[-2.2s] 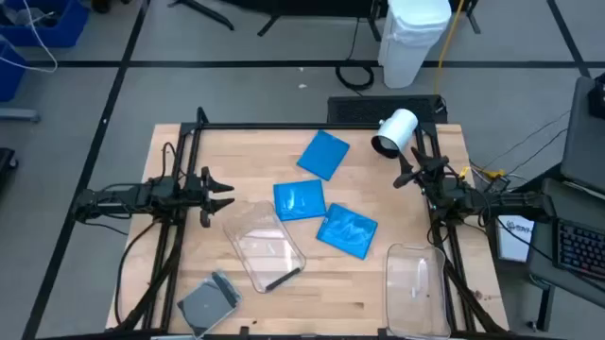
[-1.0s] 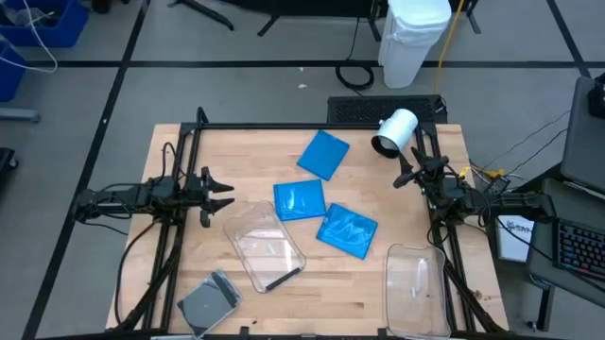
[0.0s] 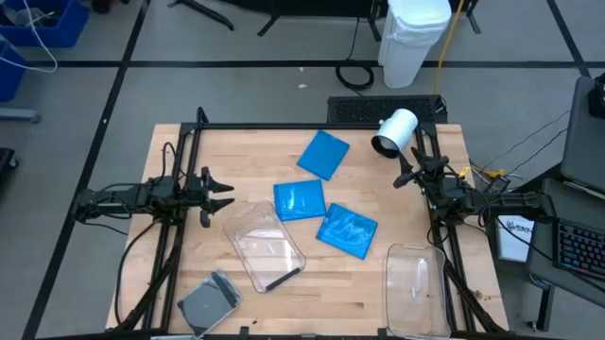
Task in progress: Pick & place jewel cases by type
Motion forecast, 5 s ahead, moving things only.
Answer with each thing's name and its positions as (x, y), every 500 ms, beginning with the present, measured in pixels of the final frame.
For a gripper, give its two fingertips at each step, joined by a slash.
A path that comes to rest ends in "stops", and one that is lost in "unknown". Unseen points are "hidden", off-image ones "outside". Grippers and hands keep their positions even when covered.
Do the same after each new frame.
robot's left gripper: (235, 188)/(236, 199) (235, 188)/(236, 199) (235, 188)/(236, 199) (235, 188)/(236, 199) (235, 188)/(236, 199) (235, 188)/(236, 199) (235, 188)/(236, 199) (235, 188)/(236, 199) (234, 182)/(234, 194) (230, 171)/(232, 181) (235, 162)/(240, 169)
robot's right gripper: (398, 156)/(410, 151) (398, 156)/(410, 151) (398, 156)/(410, 151) (398, 156)/(410, 151) (398, 156)/(410, 151) (399, 154)/(410, 150) (387, 165)/(391, 161) (386, 165)/(392, 160) (380, 175)/(387, 167) (374, 194)/(376, 183) (354, 188)/(358, 175)

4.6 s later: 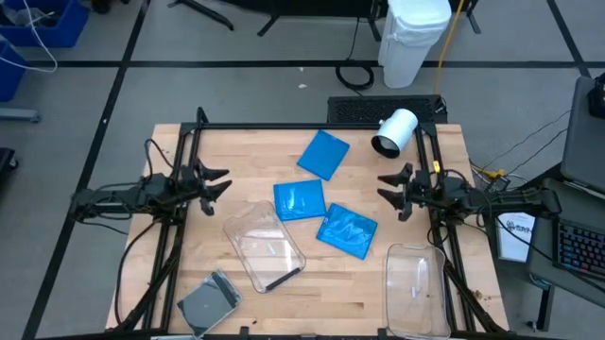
robot's left gripper: (231, 170)/(233, 180) (236, 158)/(241, 165) (265, 148)/(271, 156) (281, 141)/(287, 149) (290, 168)/(292, 176) (292, 146)/(294, 156) (298, 149)/(299, 150) (298, 149)/(301, 156) (300, 153)/(304, 160) stops
robot's right gripper: (375, 192)/(376, 181) (346, 188)/(349, 175) (338, 173)/(342, 161) (344, 171)/(349, 160) (343, 185)/(347, 174) (339, 177)/(343, 167) (342, 173)/(348, 163) (341, 173)/(347, 164) (334, 171)/(340, 161) (324, 165)/(330, 154) (326, 159)/(331, 148)

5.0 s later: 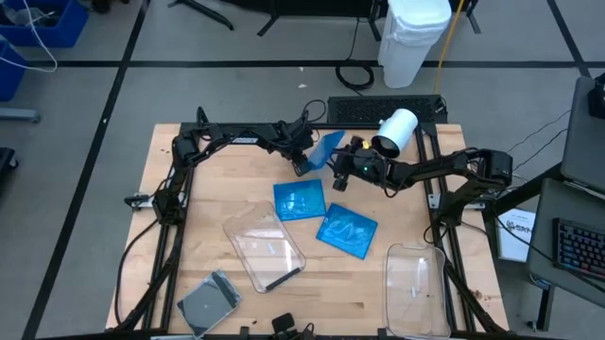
blue jewel case: (324, 151) (327, 157) (331, 162) (334, 168) (364, 177) (377, 188) (389, 183) (395, 199) (398, 242) (397, 279) (402, 271)
robot's left gripper: (301, 154)/(304, 161) (301, 154)/(304, 160) (301, 152)/(304, 158) (310, 147)/(311, 156) (276, 175)/(276, 184) (247, 194)/(248, 203) (234, 186)/(236, 195) stops
robot's right gripper: (326, 159)/(331, 148) (326, 161)/(327, 149) (327, 161)/(327, 160) (340, 169)/(341, 168) (374, 178)/(375, 177) (390, 190)/(390, 189) (405, 183)/(405, 182) (413, 193)/(412, 191) (400, 248)/(399, 247) (407, 274)/(406, 273) (417, 291)/(417, 290)

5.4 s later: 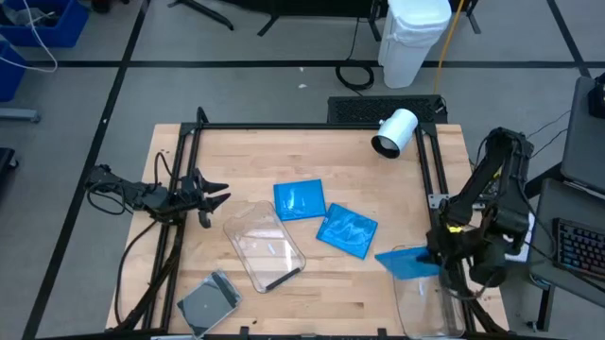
blue jewel case: (409, 263) (402, 269) (401, 271) (400, 274) (399, 276) (396, 279) (391, 284) stops
clear plastic tray: (426, 291) (416, 289) (412, 288) (408, 286) stops
robot's right gripper: (418, 261)/(418, 259) (410, 266)/(410, 265) (399, 267)/(399, 266) (405, 278)/(404, 273) (404, 277)/(403, 264) (396, 263)/(395, 248) (390, 272)/(386, 258) (367, 243)/(367, 232) (340, 190)/(340, 187) (307, 184)/(307, 184) (311, 201)/(311, 201)

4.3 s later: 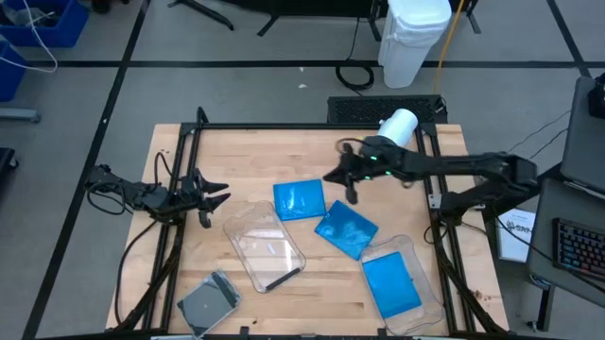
blue jewel case: (300, 200) (299, 192) (299, 184) (299, 178) (299, 178) (299, 160) stops
robot's left gripper: (230, 185)/(232, 193) (230, 185)/(232, 193) (229, 184)/(231, 193) (229, 184)/(231, 192) (230, 185)/(231, 192) (230, 185)/(231, 192) (230, 181)/(234, 188) (236, 163)/(245, 173) (277, 150)/(282, 158) (270, 156)/(276, 164) (267, 158)/(271, 164)
robot's right gripper: (322, 177)/(322, 177) (304, 195)/(304, 195) (314, 194)/(314, 194) (307, 163)/(307, 163) (301, 194)/(301, 194) (306, 166)/(306, 166) (296, 172)/(296, 172) (305, 182)/(305, 182) (319, 177)/(319, 177) (326, 167)/(326, 167) (331, 159)/(331, 159)

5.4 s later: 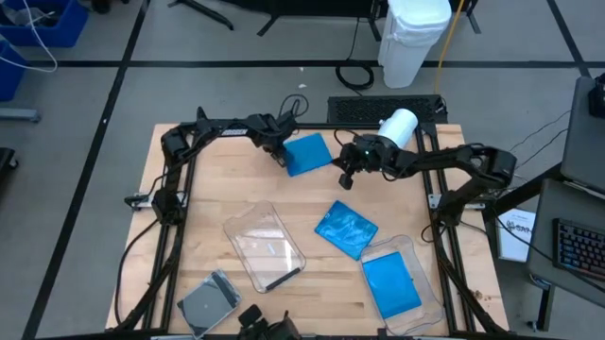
blue jewel case: (306, 154) (308, 154) (308, 153) (305, 153) (300, 153) (296, 152) (293, 151) (292, 151) (292, 151) (295, 151) (299, 151)
robot's left gripper: (273, 146)/(278, 151) (278, 151)/(282, 156) (280, 158)/(284, 164) (278, 158)/(282, 164) (273, 155)/(277, 161) (273, 156)/(278, 162) (273, 156)/(278, 162) (275, 158)/(279, 164) (276, 160)/(280, 166) (274, 163)/(277, 169) (272, 168)/(276, 174)
robot's right gripper: (330, 160)/(330, 160) (326, 148)/(326, 148) (332, 151)/(332, 151) (324, 158)/(324, 158) (309, 157)/(309, 157) (305, 159)/(305, 159) (307, 159)/(307, 150) stops

